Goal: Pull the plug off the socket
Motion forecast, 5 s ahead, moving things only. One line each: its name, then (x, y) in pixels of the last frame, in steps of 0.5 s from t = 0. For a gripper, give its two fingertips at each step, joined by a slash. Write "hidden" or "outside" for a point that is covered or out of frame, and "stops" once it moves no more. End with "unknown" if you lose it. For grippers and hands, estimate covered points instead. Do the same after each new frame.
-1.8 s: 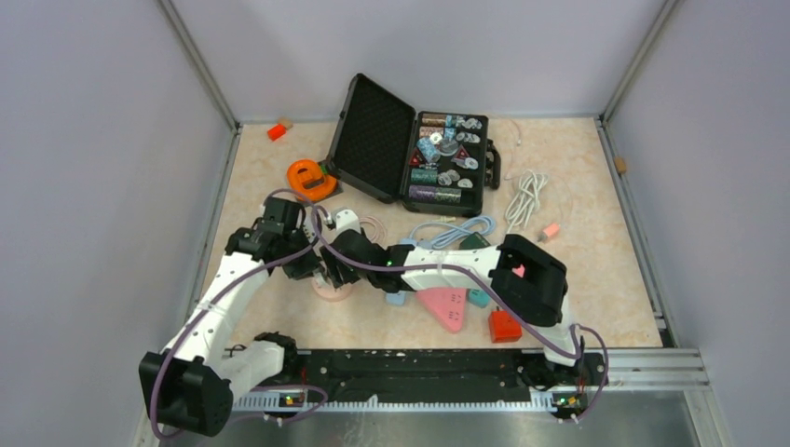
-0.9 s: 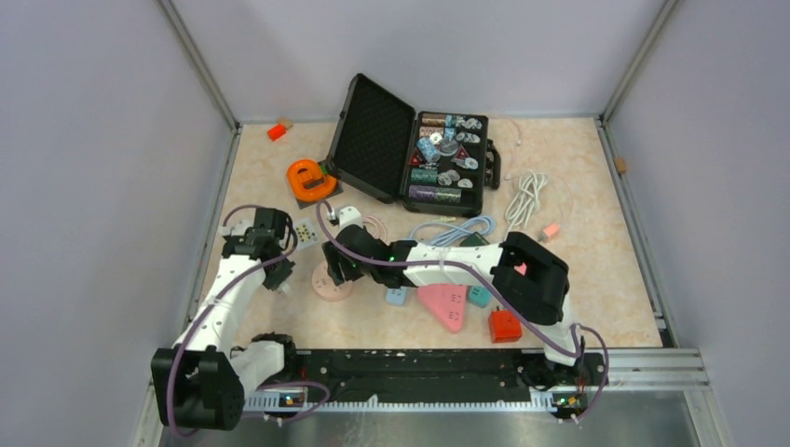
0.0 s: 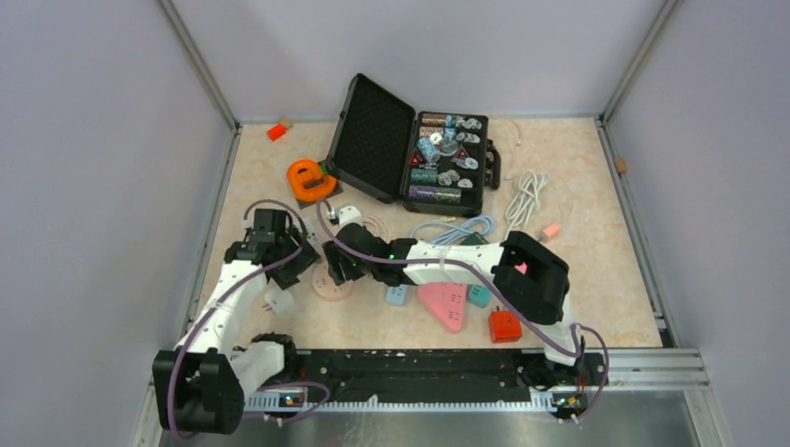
round pink socket: (332, 282) (336, 282) (336, 282) (336, 282) (338, 280) (340, 280) (341, 280) (342, 281) stops
robot's left gripper: (299, 278)/(318, 261) (319, 288)/(326, 281) (318, 289)/(325, 282) (318, 288)/(324, 281) (318, 286)/(324, 279) (320, 287)/(326, 280) (321, 286)/(327, 280) (320, 286)/(326, 280) (318, 283)/(324, 277) (324, 284)/(332, 277) (329, 284)/(336, 279)

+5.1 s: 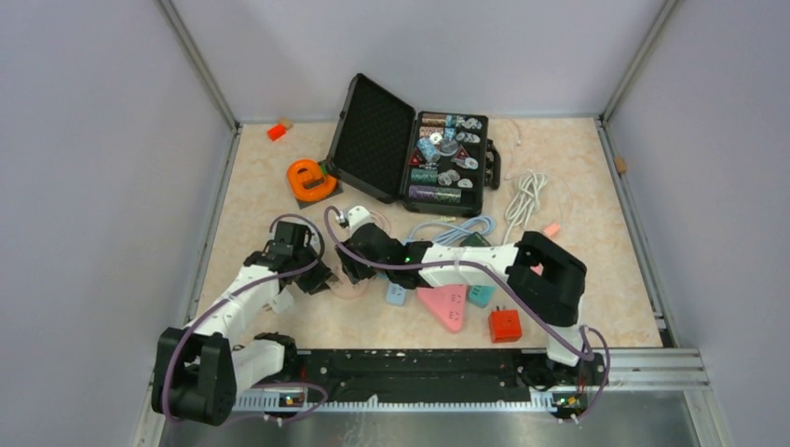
white cube plug adapter: hidden hidden (366, 260) (366, 258) (364, 255) (360, 239) (341, 259) (320, 280) (308, 287) (300, 283) (299, 283)
robot's left gripper: (331, 285)/(337, 279) (339, 284)/(345, 279) (342, 283)/(347, 278) (344, 282)/(350, 277) (345, 282)/(350, 277) (339, 287)/(348, 279) (302, 264)/(328, 239) (241, 259)/(267, 229) (239, 261)/(267, 232) (248, 255)/(278, 229) (250, 247)/(282, 225)
robot's right gripper: (345, 267)/(362, 256) (353, 263)/(369, 252) (356, 262)/(373, 251) (360, 261)/(376, 250) (357, 251)/(373, 240) (356, 241)/(374, 231) (357, 238)/(375, 230) (317, 274)/(332, 264) (311, 295)/(324, 285) (302, 285)/(322, 270) (343, 250)/(369, 235)

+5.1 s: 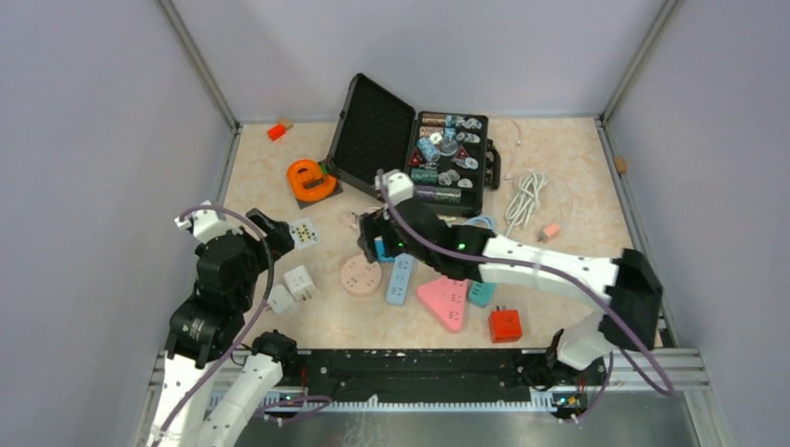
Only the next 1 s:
robot's left gripper: (251, 245)/(284, 223) (238, 230)/(275, 212) (212, 227)/(253, 212)
robot's right gripper: (362, 238)/(391, 224) (523, 184)/(566, 185) (630, 168)/(679, 182)

